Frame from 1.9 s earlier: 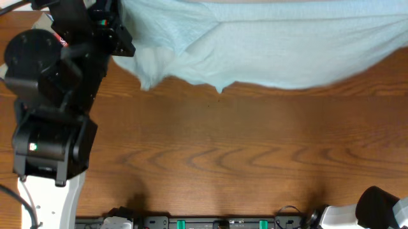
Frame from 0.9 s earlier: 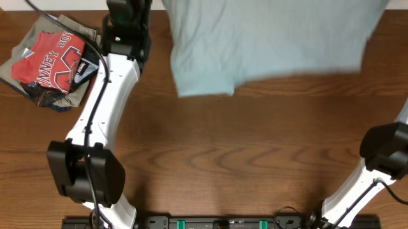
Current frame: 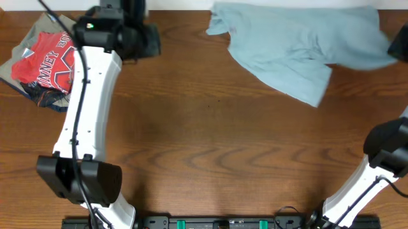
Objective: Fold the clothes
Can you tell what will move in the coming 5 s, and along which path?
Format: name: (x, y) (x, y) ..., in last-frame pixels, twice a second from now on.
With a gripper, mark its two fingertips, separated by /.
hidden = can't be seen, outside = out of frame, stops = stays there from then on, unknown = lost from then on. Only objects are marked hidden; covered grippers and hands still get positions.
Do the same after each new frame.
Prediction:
light blue t-shirt: (300, 45) (305, 53) (305, 53) (305, 53) (302, 54) (291, 60) (284, 66) (283, 68) stops
robot's left gripper: (155, 47)/(156, 47) (201, 59)/(210, 60) (242, 79)/(258, 82) (262, 83)/(278, 84) (268, 84)/(268, 84) (198, 84)/(199, 84) (173, 109)/(174, 109) (175, 96)/(193, 91) (195, 99)/(214, 97) (189, 99)/(206, 98) (185, 95)/(204, 95)
robot's right gripper: (401, 59)/(401, 59) (399, 73)/(399, 73) (400, 73)/(400, 73) (400, 73)/(400, 73) (400, 73)/(400, 73) (397, 77)/(397, 77) (375, 110)/(375, 110) (378, 116)/(378, 116) stops

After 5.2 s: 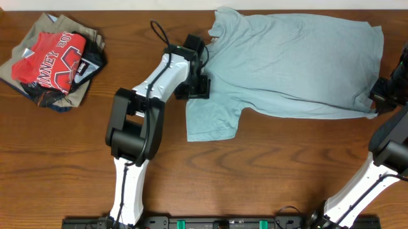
light blue t-shirt: (282, 69) (277, 76) (273, 84) (271, 81) (274, 64) (265, 23) (259, 44) (266, 86) (267, 94) (268, 90) (268, 90)
robot's left gripper: (193, 97)/(208, 97) (183, 115)/(184, 115) (180, 117)/(181, 116) (189, 95)/(190, 95) (178, 9)/(179, 9) outside (152, 66)/(153, 66) (167, 133)/(168, 133) (177, 108)/(178, 108) (178, 88)/(178, 88) (169, 90)/(179, 88)
robot's right gripper: (379, 114)/(379, 114) (377, 118)/(377, 118) (379, 125)/(379, 125) (378, 118)/(378, 118) (371, 54)/(371, 54) outside (404, 70)/(404, 70) (387, 130)/(387, 130) (382, 115)/(382, 115) (375, 106)/(375, 106) (367, 96)/(376, 102)

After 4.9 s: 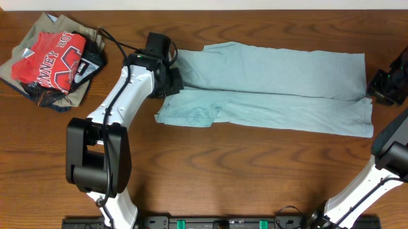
light blue t-shirt: (268, 90) (268, 90) (267, 94) (266, 110) stops
robot's left gripper: (172, 88)/(178, 87) (161, 100)/(176, 96) (167, 113)/(169, 112) (163, 138)/(164, 138) (161, 79)/(178, 75) (175, 52)/(190, 49) (200, 62)/(214, 60) (209, 69)/(220, 69) (217, 65)/(217, 65) (210, 66)/(220, 66) (220, 74)/(228, 74)
robot's right gripper: (368, 95)/(376, 101) (362, 116)/(371, 121) (362, 127)/(364, 128) (369, 145)/(371, 146) (371, 103)/(386, 113) (366, 94)/(381, 104) (364, 95)/(378, 105) stops

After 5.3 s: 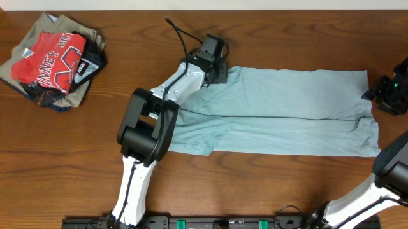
robot's left gripper: (219, 72)/(220, 72) (209, 54)/(209, 54) (210, 59)/(211, 59) (208, 58)/(208, 58) (207, 57)/(208, 57) (199, 43)/(200, 43) (184, 73)/(185, 72) (192, 64)/(204, 63) (201, 69)/(212, 67) (212, 71)/(217, 70) (210, 69)/(211, 69)
robot's right gripper: (364, 97)/(378, 106) (366, 93)/(380, 102) (371, 60)/(390, 68) (359, 62)/(376, 69) (362, 72)/(363, 72) (376, 76)/(376, 76) (380, 101)/(380, 101) (377, 104)/(377, 104) stops

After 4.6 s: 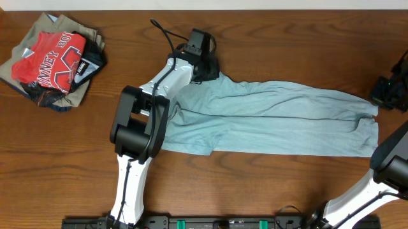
light blue t-shirt: (261, 117) (260, 116) (260, 118) (260, 123) (261, 127) (261, 131) (262, 131) (262, 132) stops
robot's left gripper: (213, 71)/(217, 71) (205, 68)/(206, 68) (184, 89)/(185, 89) (180, 109)/(181, 109) (178, 105)/(179, 105) (183, 123)/(183, 123) (173, 117)/(174, 117) (174, 115)/(175, 115) (181, 120)/(181, 120) (192, 120)/(193, 120) (201, 104)/(202, 104)
robot's right gripper: (377, 104)/(377, 104) (377, 104)/(377, 104) (376, 105)/(377, 105) (376, 106)/(377, 106) (376, 108)/(377, 109) (379, 115)/(380, 116) (384, 124)/(390, 127) (370, 115)/(375, 118) (352, 125)/(358, 128) (362, 136)/(368, 139) (363, 136)/(369, 140)

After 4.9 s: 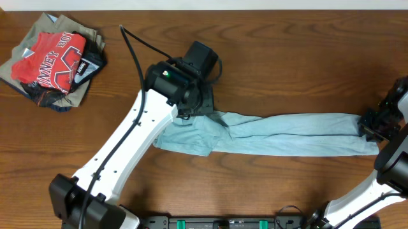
robot's left gripper: (200, 106)/(201, 106) (206, 112)/(208, 112) (186, 109)/(199, 108) (173, 106)/(187, 100) (181, 107)/(193, 102) (181, 110)/(193, 104) (183, 107)/(189, 104) (184, 106)/(185, 106) (174, 122)/(175, 122) (163, 127)/(175, 122) (161, 117)/(172, 112)
robot's right gripper: (363, 136)/(368, 140) (363, 136)/(369, 140) (363, 136)/(369, 139) (363, 134)/(370, 138) (363, 133)/(370, 138) (362, 133)/(370, 138) (362, 133)/(370, 138) (362, 133)/(370, 138) (362, 133)/(370, 139) (357, 135)/(372, 144) (363, 127)/(385, 136)

